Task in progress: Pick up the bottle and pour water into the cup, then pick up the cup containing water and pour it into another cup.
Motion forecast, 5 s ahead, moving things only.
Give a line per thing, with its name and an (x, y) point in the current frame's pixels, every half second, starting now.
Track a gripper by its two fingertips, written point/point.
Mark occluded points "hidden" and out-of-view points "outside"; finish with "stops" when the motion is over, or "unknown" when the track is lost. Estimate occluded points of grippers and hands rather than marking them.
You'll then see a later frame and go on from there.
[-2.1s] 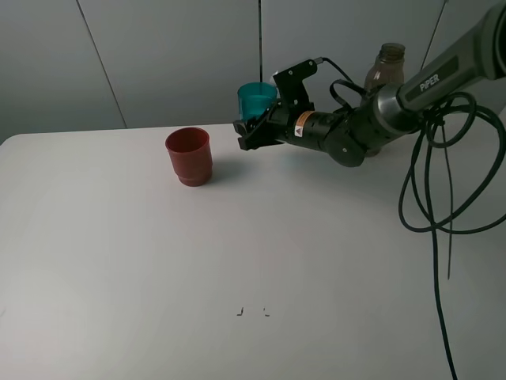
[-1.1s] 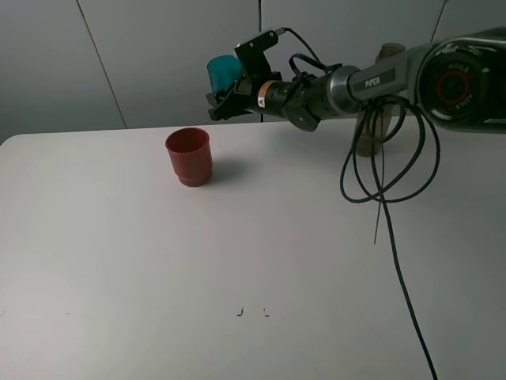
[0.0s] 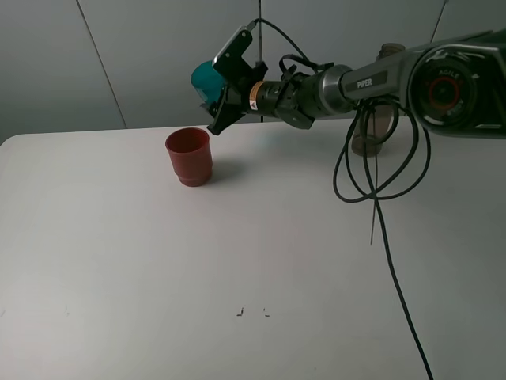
teal translucent cup: (213, 85) (211, 87) (208, 90) (207, 93) (207, 95) (207, 97) (206, 98) (206, 99) (205, 99) (203, 99) (200, 99)
black robot gripper: (202, 106)/(225, 86) (202, 108)/(223, 86) (202, 111)/(220, 84) (204, 114)/(217, 83) (206, 115)/(214, 82) (209, 116)/(213, 82) (210, 116)/(211, 81) (213, 116)/(209, 81) (214, 114)/(206, 80) (218, 112)/(202, 81) (218, 109)/(197, 81)

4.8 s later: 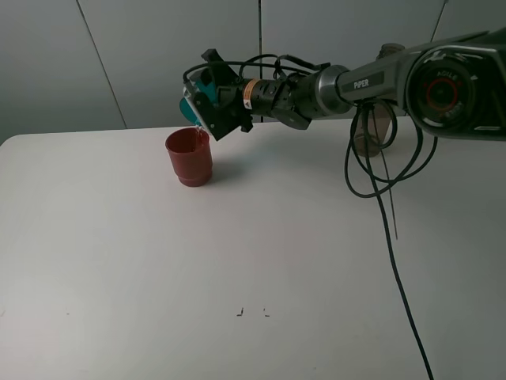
teal translucent cup: (202, 100) (197, 98) (196, 82) (215, 78) (261, 88) (306, 99) (332, 128) (326, 151) (318, 156) (316, 167) (315, 170)
black robot gripper: (220, 110)/(200, 82) (214, 107)/(194, 79) (200, 98)/(201, 68) (208, 98)/(225, 70) (243, 108)/(269, 89) (278, 118)/(312, 108) (302, 143)/(339, 136) (298, 163)/(335, 153) (292, 167)/(329, 158) (291, 177)/(328, 167) (287, 182)/(332, 168)

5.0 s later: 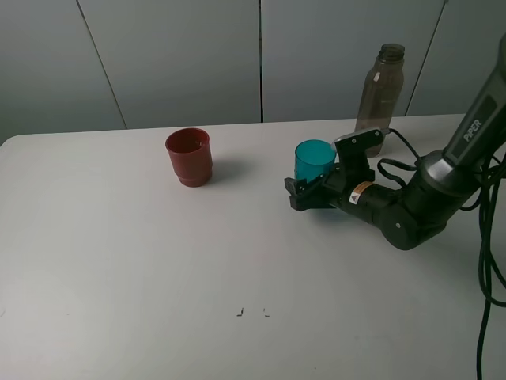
black robot gripper: (287, 182)/(332, 168) (295, 200)/(341, 183) (318, 179)/(356, 165) (398, 173)/(442, 162) (447, 170)/(494, 160) outside outside outside outside outside outside

